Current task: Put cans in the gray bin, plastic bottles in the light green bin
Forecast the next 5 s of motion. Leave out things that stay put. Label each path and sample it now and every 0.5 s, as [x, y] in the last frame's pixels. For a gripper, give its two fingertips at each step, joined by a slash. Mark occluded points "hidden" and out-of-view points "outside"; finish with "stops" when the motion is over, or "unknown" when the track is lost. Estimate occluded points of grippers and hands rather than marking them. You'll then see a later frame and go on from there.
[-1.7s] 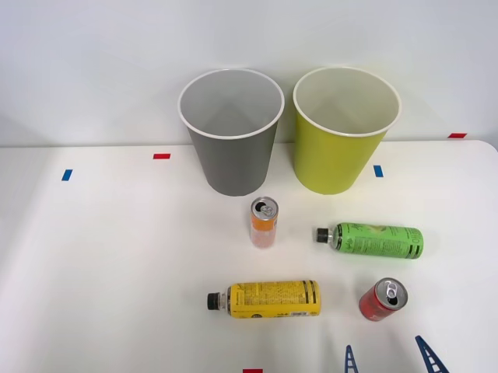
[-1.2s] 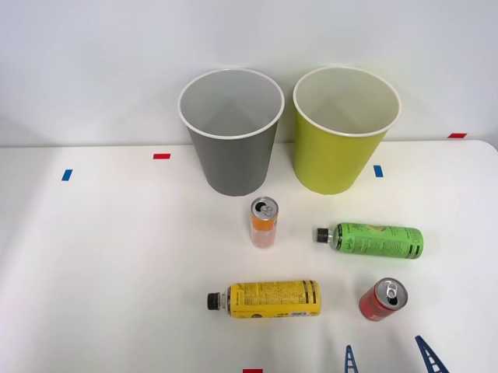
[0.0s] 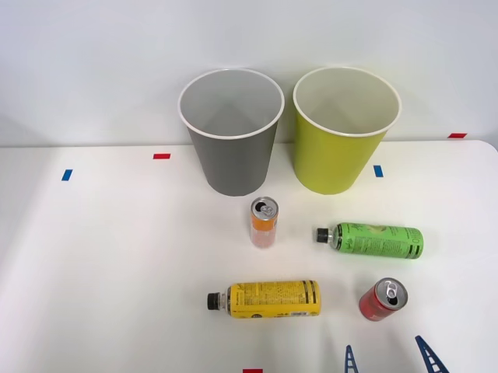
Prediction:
red soda can: [383, 299] [383, 299] [383, 299] [383, 299] [383, 299] [383, 299] [383, 299] [384, 299] [385, 299] [384, 298] [378, 277]
gripper: [349, 346]/[418, 336] [349, 346]/[418, 336] [349, 346]/[418, 336] [349, 347]/[418, 338] [352, 346]/[421, 338] [368, 332]/[436, 332] [364, 313]/[426, 311] [365, 297]/[412, 295] [367, 280]/[398, 279] [372, 281]/[393, 280] [365, 260]/[385, 258]

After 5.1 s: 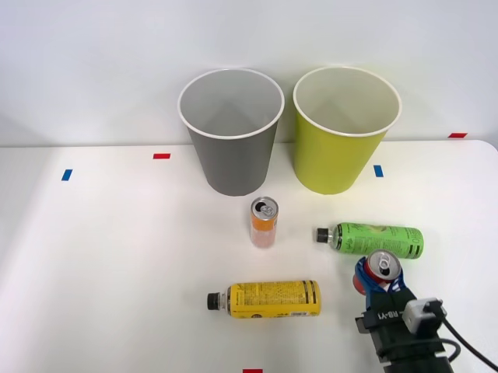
red soda can: [377, 274] [359, 212] [342, 151] [297, 105] [248, 54] hidden hidden hidden hidden hidden hidden
gripper: [364, 257]/[384, 255] [347, 195]/[368, 192] [329, 132]/[352, 129] [280, 85]/[302, 82] [230, 37]/[250, 34] [209, 34]/[240, 27] [193, 39]/[237, 27] [228, 78]/[278, 64] [282, 129]/[335, 115] [333, 178]/[389, 165] [342, 208]/[398, 199]

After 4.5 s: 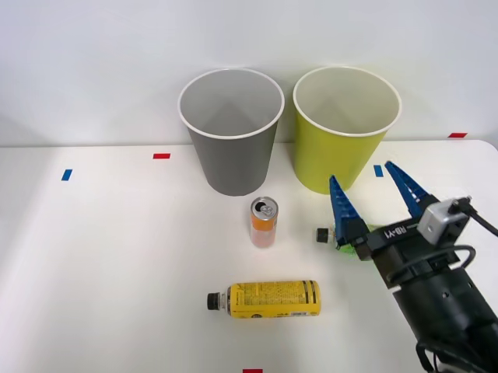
gripper: [332, 176]/[388, 162] [341, 206]/[397, 197] [350, 235]/[406, 231] [358, 266]/[415, 266] [373, 301]/[434, 299] [371, 331]/[434, 328] [369, 342]/[432, 339] stops

